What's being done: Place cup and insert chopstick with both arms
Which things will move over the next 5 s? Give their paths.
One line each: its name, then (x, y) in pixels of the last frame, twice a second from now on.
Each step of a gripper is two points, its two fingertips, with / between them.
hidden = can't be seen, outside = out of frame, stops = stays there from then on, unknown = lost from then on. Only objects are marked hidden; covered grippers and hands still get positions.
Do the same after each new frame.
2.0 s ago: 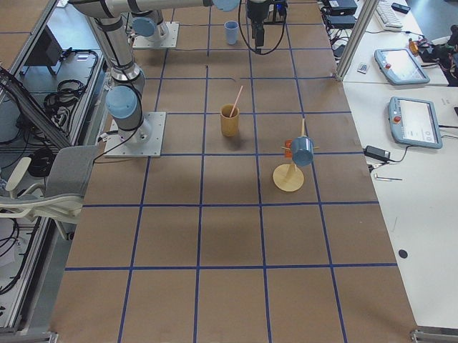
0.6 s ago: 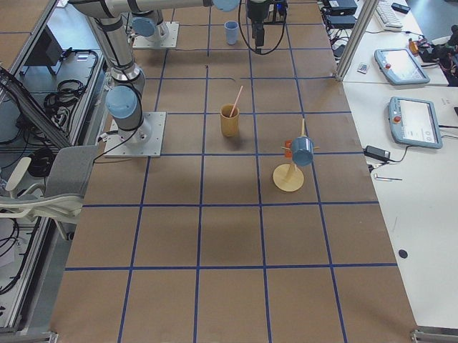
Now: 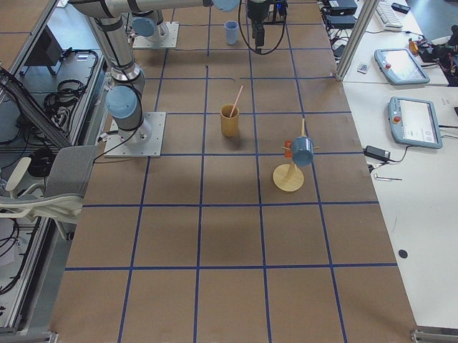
light blue cup: (231, 33) (231, 33) (231, 33) (231, 33) (231, 33) (231, 33) (231, 34) (230, 38) (229, 43) (226, 51) (223, 59)
robot's left gripper: outside outside outside/(244, 4) (240, 13)/(239, 21) (236, 17)/(235, 24) (233, 22)/(233, 27) (233, 26)/(233, 27) (233, 27)/(233, 28) (230, 35)/(230, 35) (224, 47)/(224, 48) (221, 55)/(221, 56)

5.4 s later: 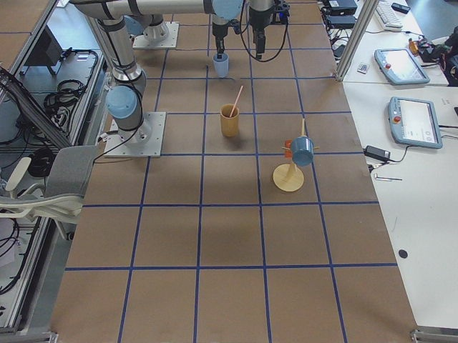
pink chopstick: (233, 109) (233, 109) (233, 109) (233, 109) (233, 109) (234, 109) (234, 106) (235, 88) (236, 71) (235, 58) (232, 56)
robot's left gripper: (220, 57)/(220, 58) (219, 60)/(219, 61) (224, 52)/(227, 58) (247, 17)/(249, 25) outside outside outside outside stops
robot's right gripper: (256, 45)/(258, 59) (253, 55)/(260, 72) (248, 71)/(259, 85) (240, 74)/(250, 87) (239, 82)/(246, 91) (240, 86)/(246, 93) (242, 88)/(244, 91) (245, 84)/(246, 85) (245, 62)/(246, 63) (251, 28)/(251, 30) (254, 20)/(254, 21)

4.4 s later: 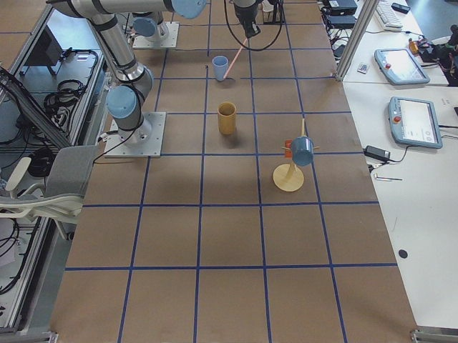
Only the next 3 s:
pink chopstick: (236, 58) (233, 56) (230, 55) (227, 54) (226, 58) (226, 61) (226, 61)
robot's right gripper: (249, 36)/(250, 37) (254, 19)/(255, 20) (244, 31)/(244, 32) (240, 36)/(241, 37) (240, 34)/(243, 42) (242, 34)/(246, 47) (251, 46)/(252, 60)

